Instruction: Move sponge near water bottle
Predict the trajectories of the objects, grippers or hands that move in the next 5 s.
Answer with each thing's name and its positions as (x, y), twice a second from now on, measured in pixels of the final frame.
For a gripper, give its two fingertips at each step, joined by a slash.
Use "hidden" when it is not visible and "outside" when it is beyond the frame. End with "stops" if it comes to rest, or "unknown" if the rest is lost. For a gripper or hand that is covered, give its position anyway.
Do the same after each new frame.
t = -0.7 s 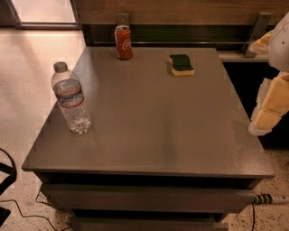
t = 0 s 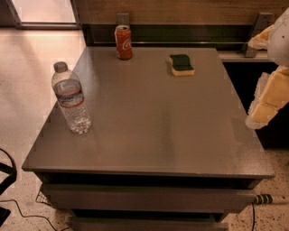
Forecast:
white gripper with yellow fingers: (251, 125)/(250, 44) (235, 104)/(247, 39) (219, 84)/(245, 35) (208, 75)/(239, 31) (202, 73)/(235, 36) (194, 72)/(226, 39) (185, 71)/(217, 42) (179, 73)/(209, 46) (172, 74)/(201, 51) (169, 79)/(197, 58) (169, 77)/(191, 61)

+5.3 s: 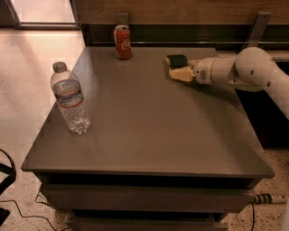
green and yellow sponge: (178, 65) (178, 64) (177, 63) (177, 63) (177, 63) (179, 62) (185, 53) (188, 45) (183, 46) (171, 68) (156, 84)
white gripper with yellow fingers: (171, 74)/(186, 62) (172, 73)/(185, 62) (173, 72)/(184, 62) (173, 72)/(184, 62) (173, 72)/(184, 62) (173, 71)/(185, 62) (178, 64)/(192, 53) (181, 58)/(196, 44) (178, 60)/(192, 44) (167, 82)/(181, 64) (152, 99)/(166, 80)

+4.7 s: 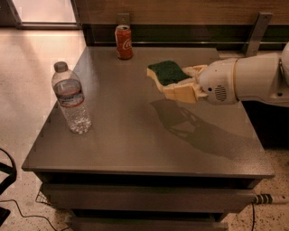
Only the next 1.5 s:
green and yellow sponge: (168, 75) (151, 88) (134, 101) (122, 110)
white gripper with yellow fingers: (163, 90)/(177, 71) (146, 103)/(160, 84) (129, 116)/(143, 96) (118, 125)/(131, 105)

